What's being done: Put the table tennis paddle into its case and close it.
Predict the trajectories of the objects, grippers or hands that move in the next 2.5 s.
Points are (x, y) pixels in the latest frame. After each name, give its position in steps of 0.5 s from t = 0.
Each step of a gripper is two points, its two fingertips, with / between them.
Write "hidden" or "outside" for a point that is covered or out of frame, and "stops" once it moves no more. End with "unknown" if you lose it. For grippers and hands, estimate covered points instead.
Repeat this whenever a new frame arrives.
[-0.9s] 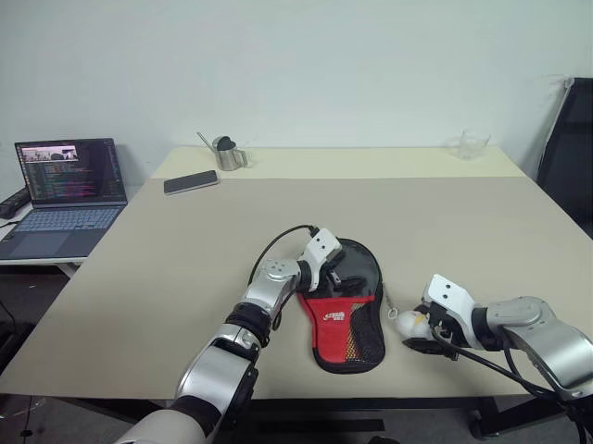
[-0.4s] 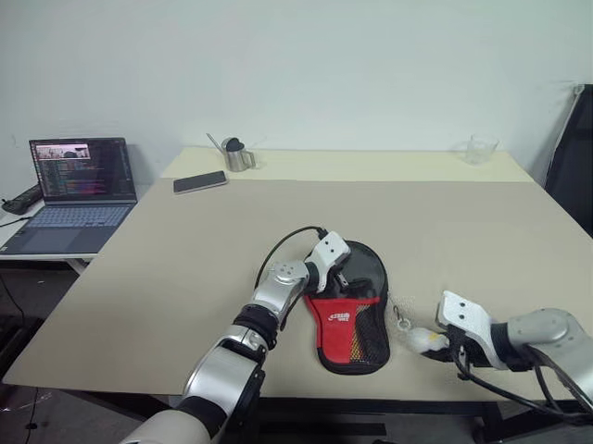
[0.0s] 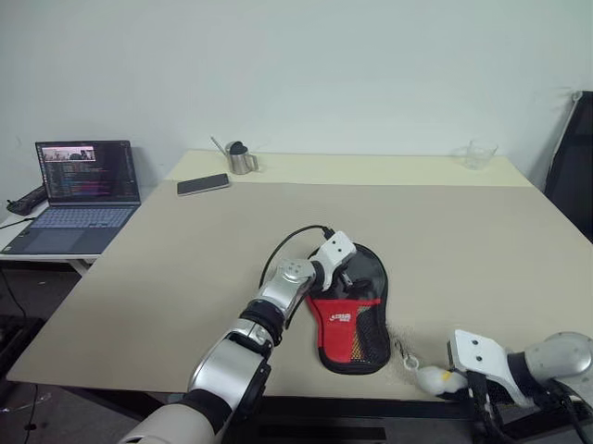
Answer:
white plush zipper charm: (439, 380) (454, 423) (453, 385) (441, 368) (431, 350) (435, 353)
left gripper: (372, 282)/(368, 287) (372, 286)/(369, 290) (372, 286)/(369, 290) (327, 259)/(329, 277) (227, 225)/(244, 260) (170, 227)/(190, 259)
right gripper: (441, 376)/(436, 395) (458, 420)/(452, 439) (440, 370)/(447, 394) (455, 296)/(458, 339) (478, 219)/(473, 256) (511, 218)/(504, 253)

